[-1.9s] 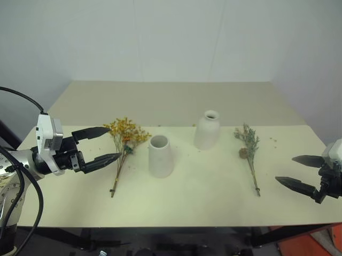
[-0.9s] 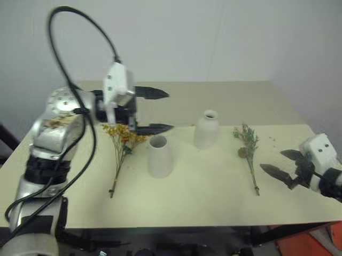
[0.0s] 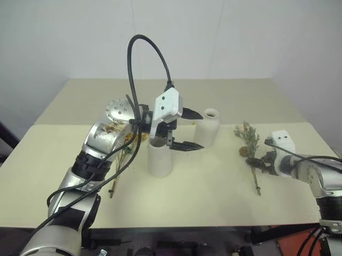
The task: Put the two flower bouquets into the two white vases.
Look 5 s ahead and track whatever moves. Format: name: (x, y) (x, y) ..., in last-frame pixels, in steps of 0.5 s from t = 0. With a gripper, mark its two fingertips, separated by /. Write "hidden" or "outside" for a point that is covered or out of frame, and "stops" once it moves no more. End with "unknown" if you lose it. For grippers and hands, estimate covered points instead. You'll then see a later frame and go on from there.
green bouquet with pine cone: (250, 151) (265, 121) (285, 77) (269, 59) (249, 50) (233, 56) (219, 68) (193, 80) (204, 84) (209, 92) (214, 96)
yellow flower bouquet: (123, 148) (123, 149) (121, 149) (120, 149) (118, 149) (117, 150) (116, 150) (116, 150) (116, 150) (116, 150) (119, 149)
left gripper: (204, 118)/(204, 147) (197, 109)/(200, 137) (190, 100)/(195, 128) (182, 100)/(190, 124) (175, 99)/(186, 120) (173, 102)/(184, 122) (174, 104)/(184, 125) (173, 105)/(183, 127) (172, 106)/(183, 127) (160, 95)/(174, 115) (121, 100)/(143, 111)
right gripper: (251, 159)/(246, 161) (263, 133)/(259, 135) (278, 97)/(274, 99) (257, 82)/(253, 83) (233, 74)/(229, 73) (217, 80)/(213, 79) (207, 90)/(203, 89) (210, 94)/(194, 96) (227, 97)/(205, 101) (234, 102)/(210, 107) (221, 123)/(206, 141)

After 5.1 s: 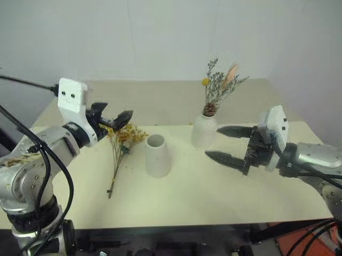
yellow flower bouquet: (121, 149) (121, 148) (123, 147) (123, 148) (119, 135) (103, 67) (99, 28) (134, 46) (142, 69) (139, 88) (136, 107)
left gripper: (108, 103)/(133, 110) (112, 128)/(131, 133) (122, 148)/(133, 152) (125, 158)/(131, 161) (120, 149)/(123, 151) (111, 94)/(114, 95) (119, 48)/(122, 47) (150, 78)/(154, 79) (159, 100)/(163, 102) (161, 116)/(165, 117) (163, 131)/(167, 132)
right gripper: (216, 130)/(205, 152) (211, 144)/(203, 169) (207, 154)/(202, 180) (206, 157)/(200, 184) (207, 153)/(199, 178) (206, 135)/(195, 159) (205, 129)/(190, 150) (207, 131)/(190, 150) stops

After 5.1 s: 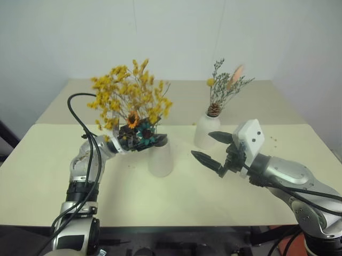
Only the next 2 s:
yellow flower bouquet: (136, 111) (137, 105) (155, 111) (165, 121) (169, 121)
left gripper: (163, 134)/(167, 135) (153, 123)/(164, 136) (150, 124)/(158, 142) (134, 128)/(135, 149) (106, 112)/(112, 133)
right gripper: (208, 134)/(191, 151) (207, 135)/(190, 152) (207, 134)/(190, 151) (212, 135)/(195, 152) (238, 139)/(223, 159)

